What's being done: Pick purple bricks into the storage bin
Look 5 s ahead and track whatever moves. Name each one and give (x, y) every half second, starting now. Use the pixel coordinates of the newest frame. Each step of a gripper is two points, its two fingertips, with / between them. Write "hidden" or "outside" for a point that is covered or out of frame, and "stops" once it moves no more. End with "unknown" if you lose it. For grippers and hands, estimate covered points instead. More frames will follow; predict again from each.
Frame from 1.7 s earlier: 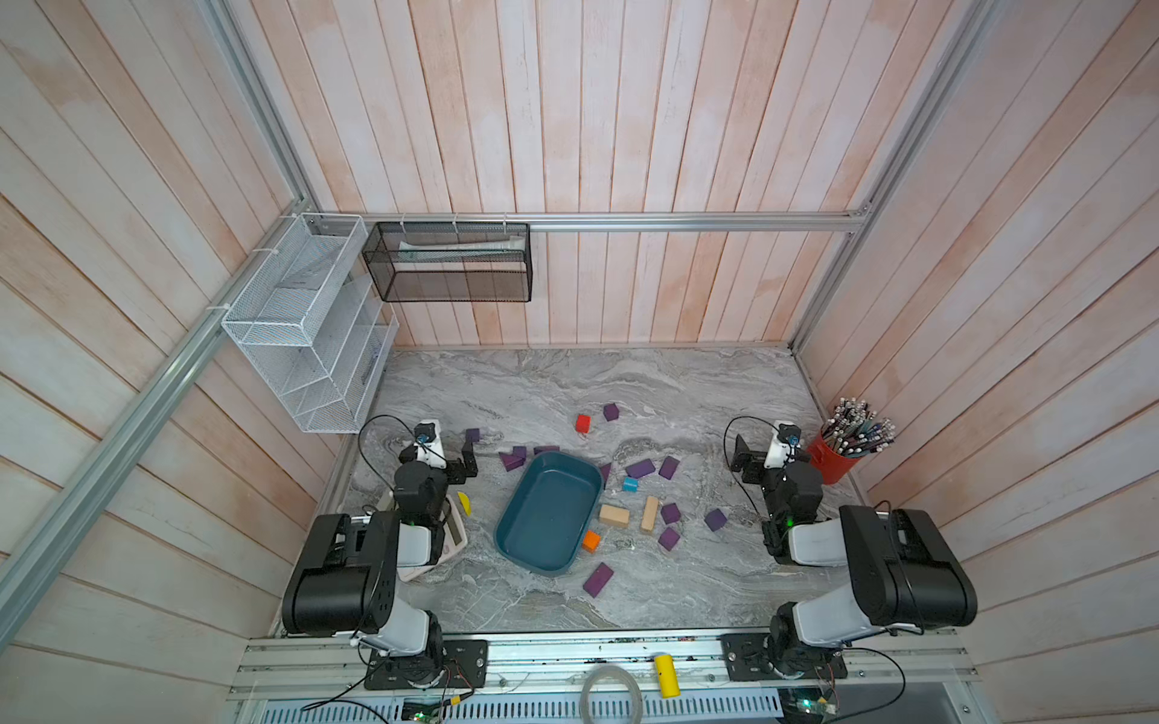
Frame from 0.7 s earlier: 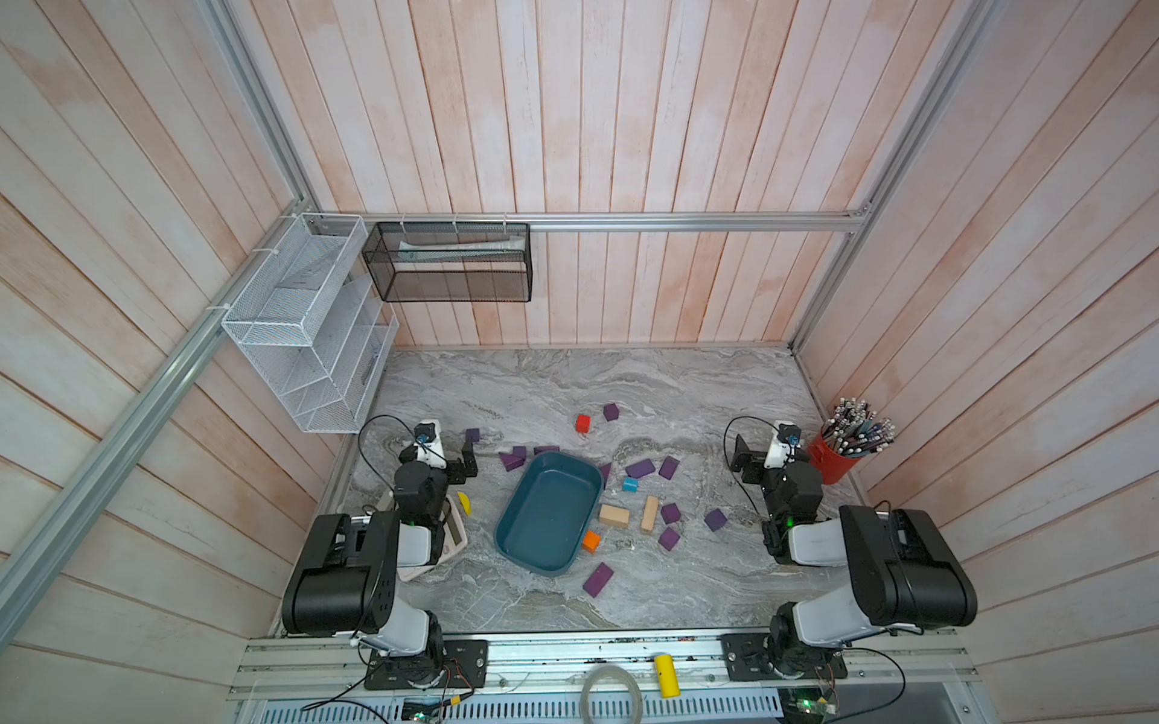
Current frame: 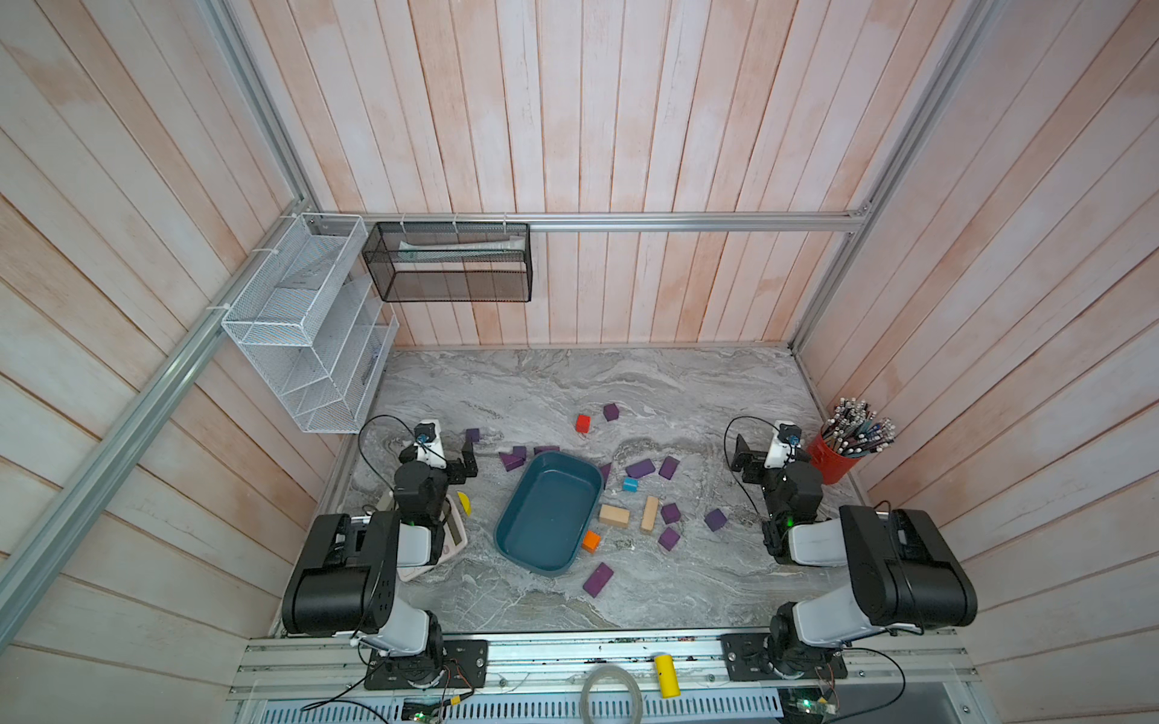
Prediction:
robot's left gripper: (427, 438)/(470, 437) (420, 426)/(464, 422) (416, 381)/(463, 372) (450, 361)/(498, 361) (463, 374)/(510, 374) (482, 394)/(525, 395) (489, 397)/(531, 398) (489, 397)/(531, 397) (492, 398)/(532, 398) (479, 400)/(520, 396) (472, 404)/(512, 397)
robot's right gripper: (739, 437)/(782, 441) (747, 430)/(792, 436) (753, 409)/(799, 419) (718, 374)/(764, 378) (646, 369)/(681, 365) (612, 391)/(637, 385) (601, 409)/(621, 402) (601, 416)/(616, 410) (604, 412)/(613, 408) (607, 387)/(618, 383) (587, 410)/(599, 402)

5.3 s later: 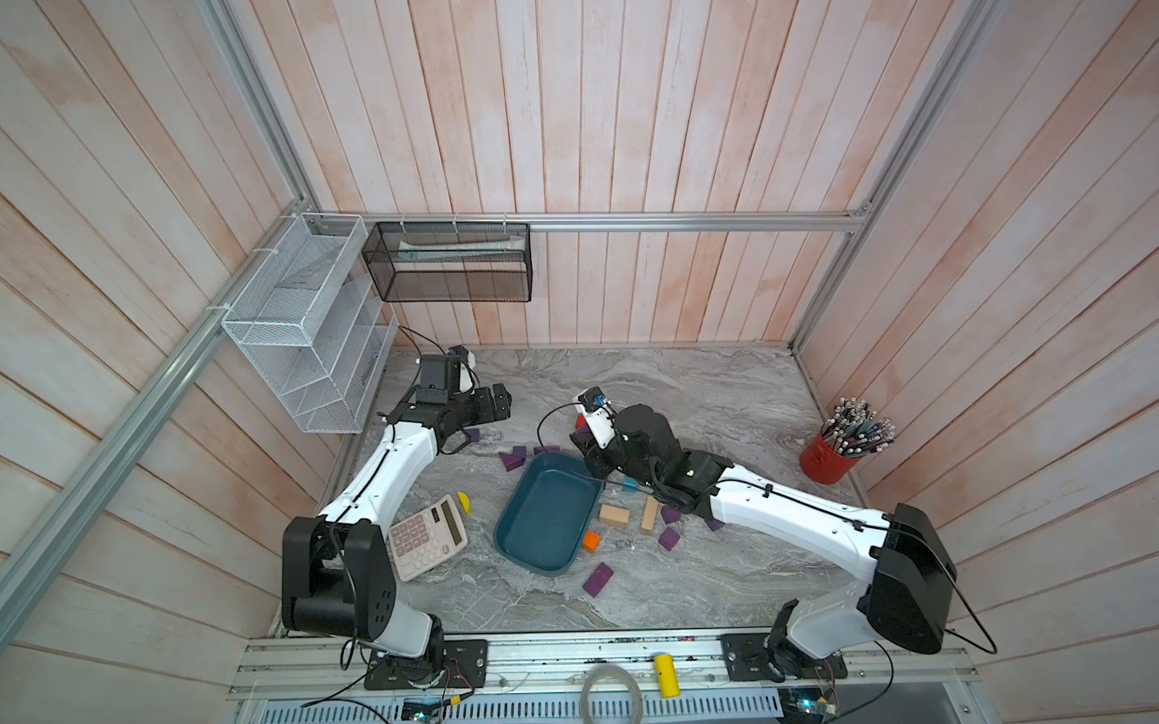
robot's left gripper: (470, 407)/(510, 399) (472, 412)/(511, 403) (470, 413)/(510, 405) (468, 418)/(508, 409) (465, 423)/(505, 415) (456, 422)/(494, 412) (456, 435)/(489, 431) (455, 434)/(483, 430) (462, 435)/(479, 433) stops
robot's right gripper: (572, 436)/(583, 427) (543, 480)/(553, 470) (541, 508)/(549, 498) (538, 513)/(545, 502) (529, 507)/(547, 480) (565, 492)/(589, 461) (593, 507)/(615, 472) (591, 509)/(613, 473) (589, 508)/(610, 474) (589, 504)/(611, 471) (605, 477)/(631, 454)

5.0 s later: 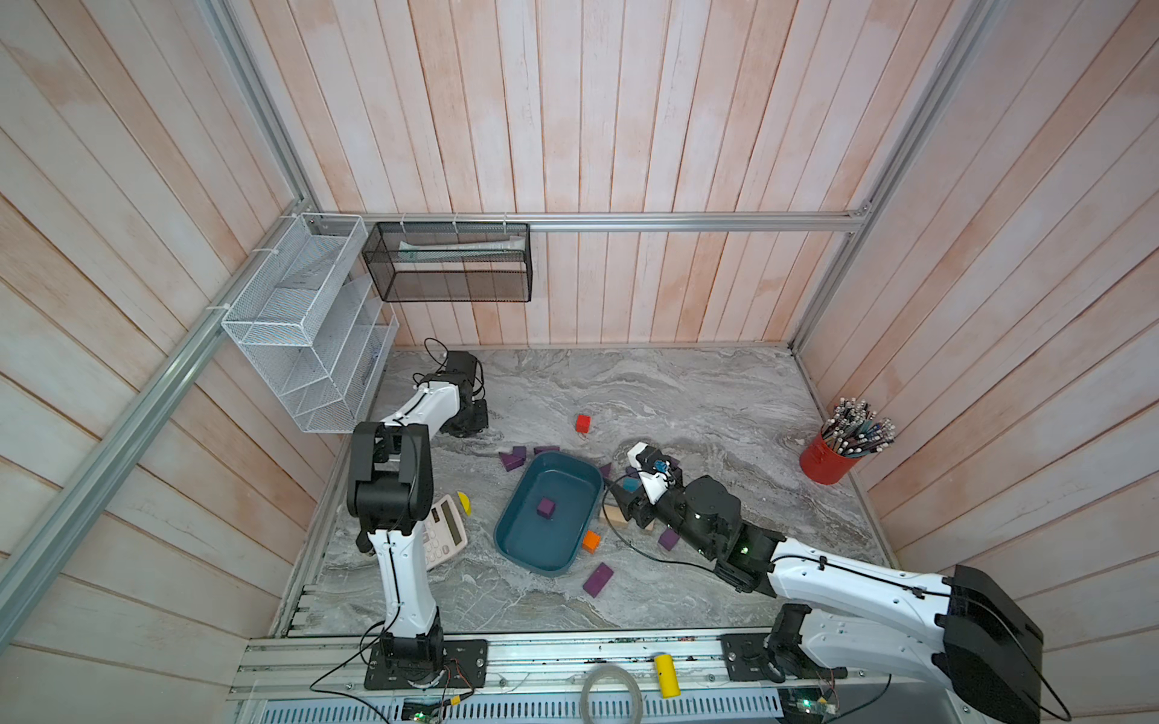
robot's left gripper: (465, 428)/(476, 427) (497, 415)/(509, 415) (540, 445)/(552, 447) (561, 481)/(573, 484) (565, 494)/(577, 497) (566, 503)/(578, 506) (553, 496)/(586, 505) (552, 449)/(597, 460) (532, 422)/(576, 443) (553, 446)/(585, 483) (561, 453)/(589, 494)
robot's right gripper: (605, 477)/(631, 454) (620, 451)/(649, 438) (648, 439)/(676, 438) (657, 441)/(684, 443) (660, 443)/(688, 446) (662, 446)/(689, 449) (666, 444)/(696, 445) (664, 448)/(693, 448) (661, 447)/(688, 451) (659, 454)/(683, 461) (662, 458)/(685, 469)

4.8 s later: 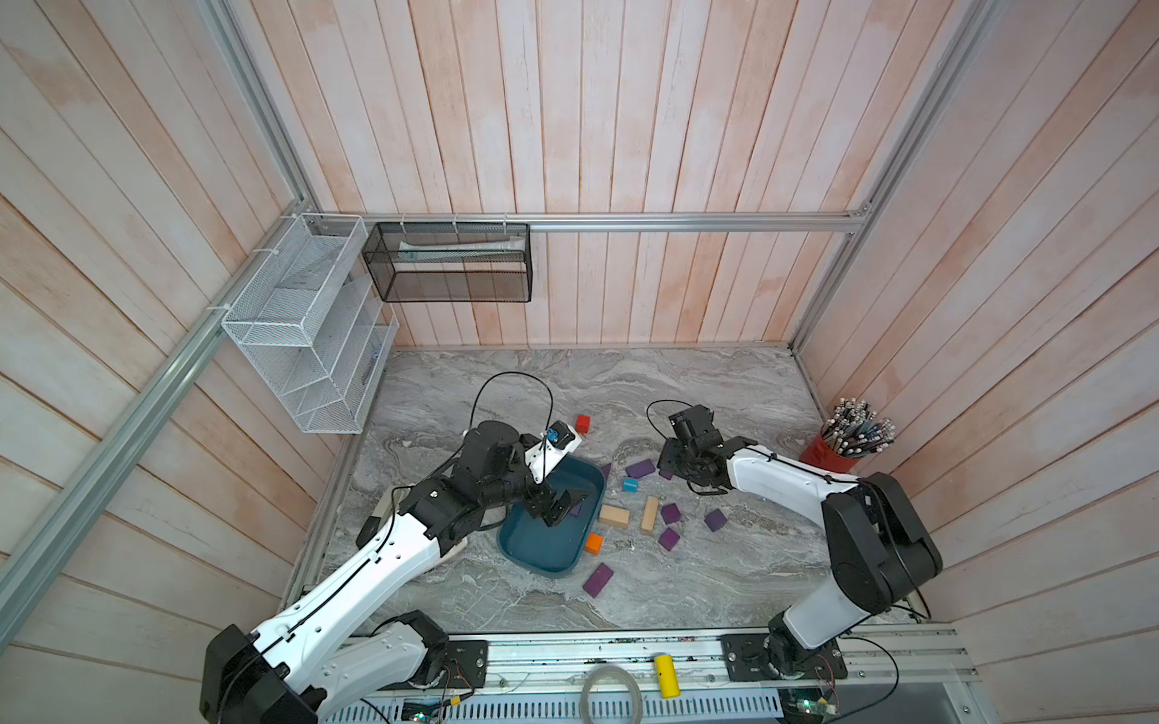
robot's left gripper: (559, 453)/(588, 493) (563, 454)/(590, 495) (563, 455)/(591, 496) (562, 455)/(590, 495) (562, 456)/(590, 495) (556, 453)/(586, 489) (525, 436)/(562, 459) (494, 434)/(534, 441) (480, 444)/(520, 445) (469, 448)/(510, 447) (469, 449)/(510, 449)
robot's right gripper: (663, 457)/(687, 467) (659, 454)/(680, 465) (664, 457)/(678, 465) (664, 460)/(678, 467) (665, 459)/(676, 464) (671, 443)/(682, 448) (643, 427)/(656, 430) (593, 447)/(605, 444) (557, 474)/(568, 466) (561, 488)/(570, 479) (567, 481)/(575, 471)

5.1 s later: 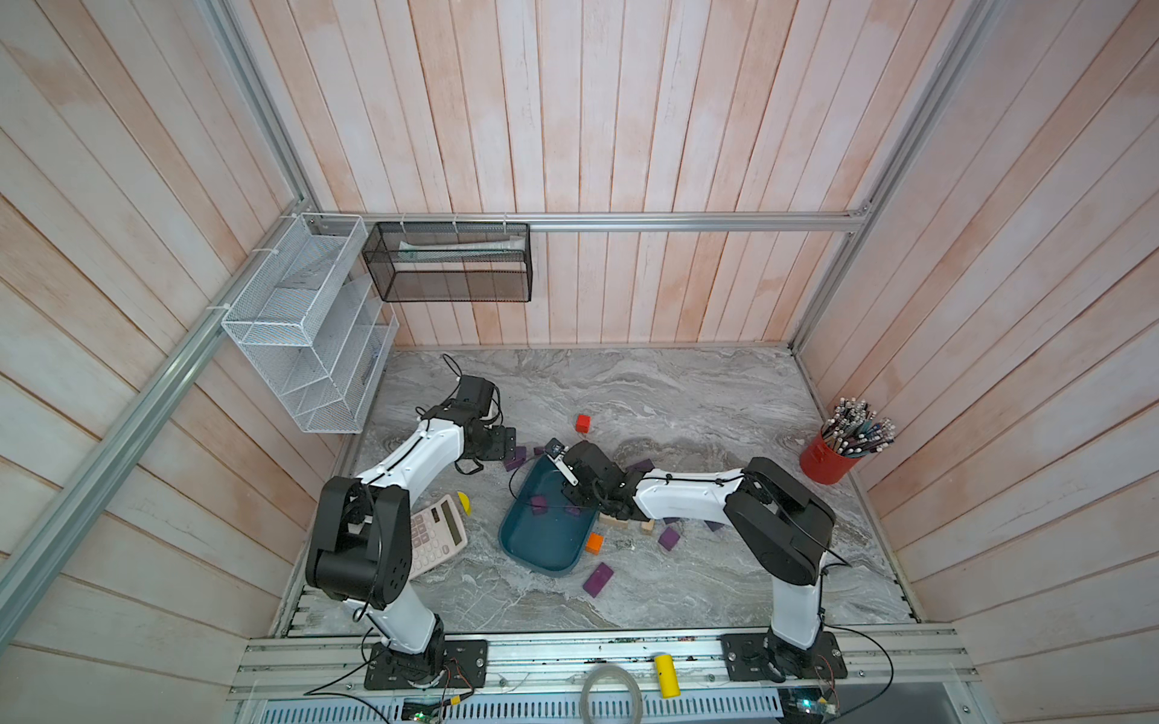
robot's left gripper: (469, 450)/(510, 449) (469, 451)/(510, 450) (470, 447)/(511, 445) (494, 475)/(524, 467) (500, 472)/(527, 455) (490, 472)/(514, 454) (480, 478)/(503, 461) (481, 482)/(505, 465) (490, 482)/(512, 467) stops
robot's right gripper: (567, 480)/(575, 470) (560, 487)/(574, 470) (563, 464)/(582, 445) (592, 469)/(613, 452) (599, 473)/(620, 457) stops

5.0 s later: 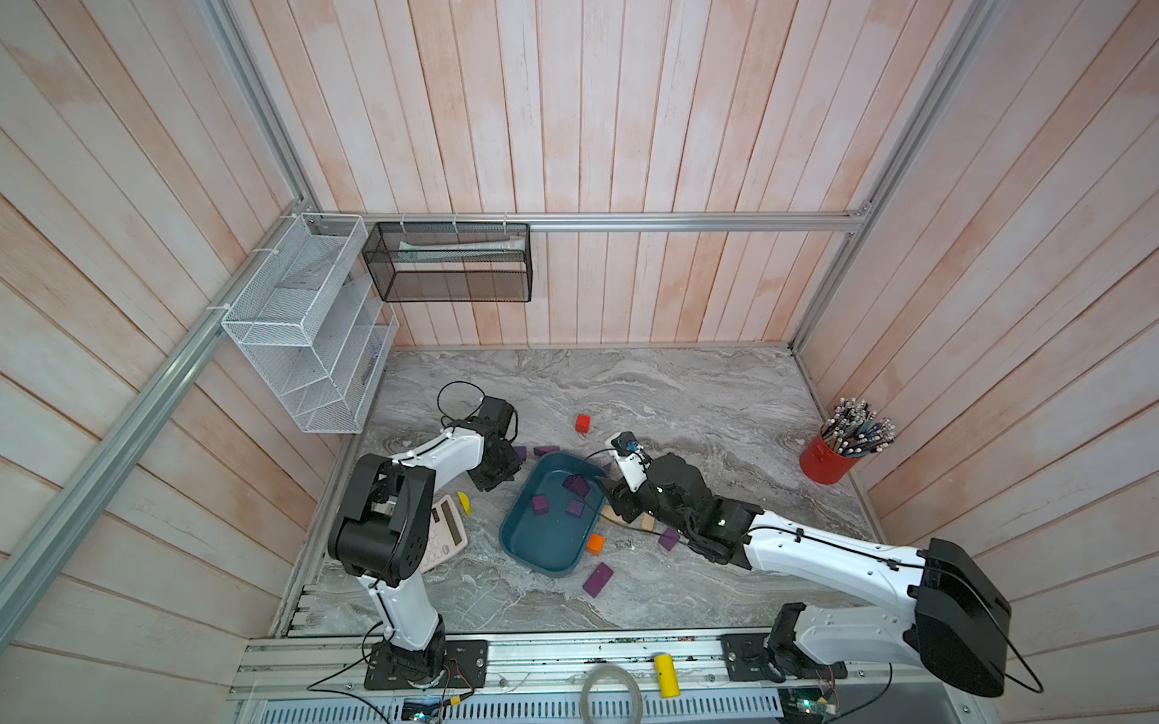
robot's left gripper: (496, 481)/(511, 471) (494, 474)/(509, 465) (490, 463)/(509, 453) (493, 475)/(514, 463) (496, 478)/(513, 469) (495, 476)/(507, 469) (495, 452)/(507, 446) (532, 453)/(545, 450) (558, 485)/(572, 484) (552, 500)/(566, 500) (546, 498)/(563, 497)
robot's right gripper: (596, 478)/(616, 462) (596, 479)/(616, 463) (596, 479)/(616, 463) (596, 479)/(616, 463) (596, 479)/(617, 463) (597, 478)/(617, 462) (606, 468)/(627, 455) (643, 442)/(666, 438) (660, 432)/(684, 431) stops

